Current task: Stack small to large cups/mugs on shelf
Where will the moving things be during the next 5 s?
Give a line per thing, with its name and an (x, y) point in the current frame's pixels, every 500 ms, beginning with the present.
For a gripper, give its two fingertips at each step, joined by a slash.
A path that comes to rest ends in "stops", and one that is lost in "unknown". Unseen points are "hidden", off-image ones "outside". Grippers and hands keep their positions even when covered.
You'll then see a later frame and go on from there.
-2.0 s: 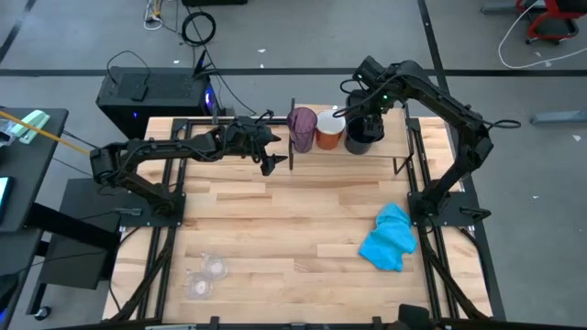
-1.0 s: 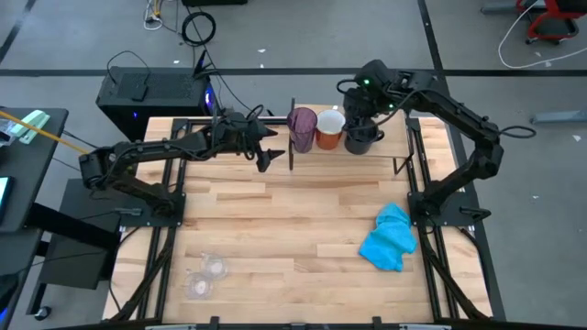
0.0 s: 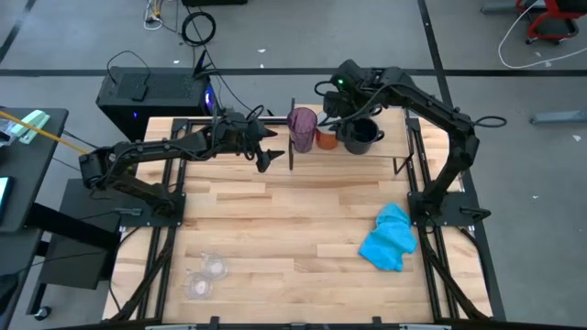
robot's left gripper: (277, 135)/(284, 152) (277, 135)/(284, 152) (277, 135)/(284, 152) (277, 135)/(284, 152) (277, 135)/(284, 152) (277, 135)/(284, 152) (265, 138)/(271, 156) (238, 165)/(243, 183) (226, 200)/(230, 218) stops
robot's right gripper: (330, 131)/(331, 116) (331, 129)/(332, 114) (330, 132)/(331, 118) (330, 132)/(331, 118) (331, 132)/(332, 118) (332, 126)/(334, 112) (336, 132)/(337, 117) (327, 170)/(326, 156) (336, 195)/(335, 182) (307, 187)/(308, 174) (298, 177)/(301, 166)

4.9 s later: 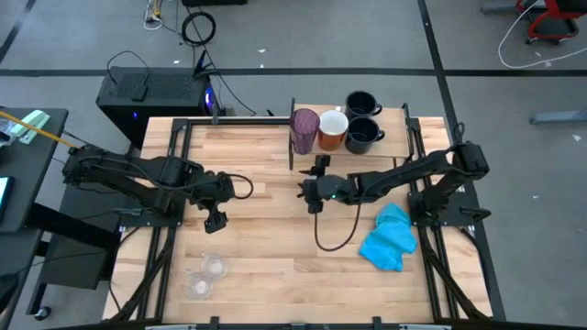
robot's left gripper: (223, 201)/(228, 221) (224, 198)/(229, 218) (225, 198)/(230, 218) (225, 198)/(230, 218) (225, 198)/(230, 218) (225, 198)/(230, 218) (225, 198)/(230, 218) (222, 209)/(228, 227) (214, 235)/(221, 254) (210, 247)/(213, 265) (215, 250)/(216, 264)
robot's right gripper: (298, 182)/(300, 170) (301, 169)/(304, 158) (300, 164)/(304, 154) (301, 162)/(304, 151) (300, 162)/(304, 151) (301, 161)/(304, 150) (299, 167)/(303, 156) (323, 205)/(322, 193) (332, 204)/(332, 194) stops

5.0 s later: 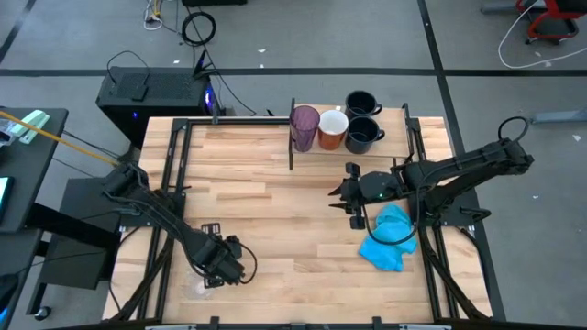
robot's left gripper: (215, 250)/(216, 264) (232, 255)/(232, 256) (262, 228)/(262, 228) (294, 206)/(294, 206) (300, 204)/(300, 204) (300, 205)/(300, 205) (298, 215)/(296, 216) (300, 215)/(297, 216) (308, 206)/(297, 215) (280, 192)/(277, 200) (284, 202)/(283, 206)
robot's right gripper: (329, 205)/(329, 195) (330, 208)/(329, 198) (343, 205)/(342, 195) (360, 193)/(360, 184) stops

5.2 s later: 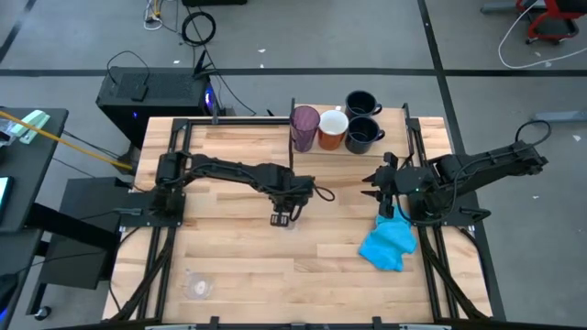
clear glass mug: (288, 219) (293, 222) (294, 226) stops
robot's left gripper: (287, 203)/(287, 207) (303, 204)/(302, 208) (311, 213)/(310, 216) (302, 213)/(302, 214) (292, 203)/(292, 204) (287, 194)/(287, 196) (282, 196)/(282, 197) stops
robot's right gripper: (362, 192)/(363, 181) (361, 192)/(362, 181) (360, 194)/(361, 183) (347, 207)/(347, 196) (329, 216)/(329, 205) (316, 216)/(315, 205) (309, 220)/(307, 210) (305, 225)/(304, 215) stops

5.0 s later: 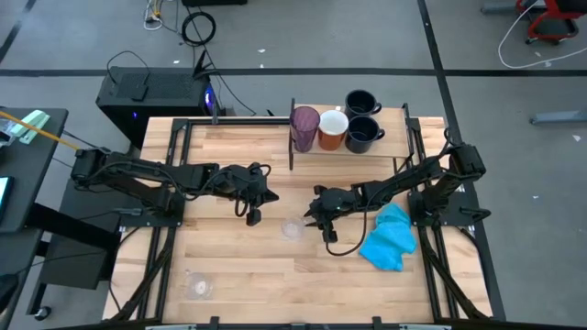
clear glass mug: (293, 229) (297, 225) (301, 221) (309, 212) (330, 184) (349, 157) (368, 130) (382, 117) (394, 114) stops
robot's right gripper: (305, 226)/(304, 217) (305, 225)/(305, 219) (305, 222)/(305, 221) (321, 211)/(321, 209) (346, 185)/(346, 184) (362, 160)/(362, 159) (382, 134)/(382, 133) (397, 118)/(398, 117) (408, 113)/(409, 112) (403, 120)/(404, 119) (402, 119)/(403, 118)

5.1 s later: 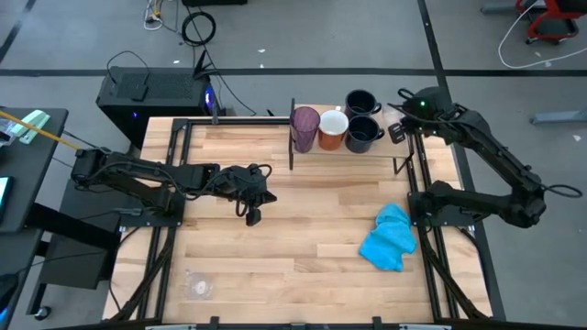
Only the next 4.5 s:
clear glass mug: (392, 118) (392, 118) (394, 118) (395, 119) (377, 145) (351, 195) (339, 228) stops
robot's left gripper: (276, 198)/(277, 199) (276, 201)/(276, 202) (276, 201)/(276, 202) (278, 201)/(278, 202) (281, 202)/(281, 204) (280, 216)/(279, 221) stops
robot's right gripper: (401, 120)/(402, 120) (399, 124)/(400, 124) (402, 124)/(403, 124) (408, 122)/(409, 121) (398, 143)/(398, 142) (367, 187)/(366, 186) (352, 225)/(351, 224) (350, 227)/(348, 225) (355, 221)/(350, 210) (347, 248)/(343, 235)

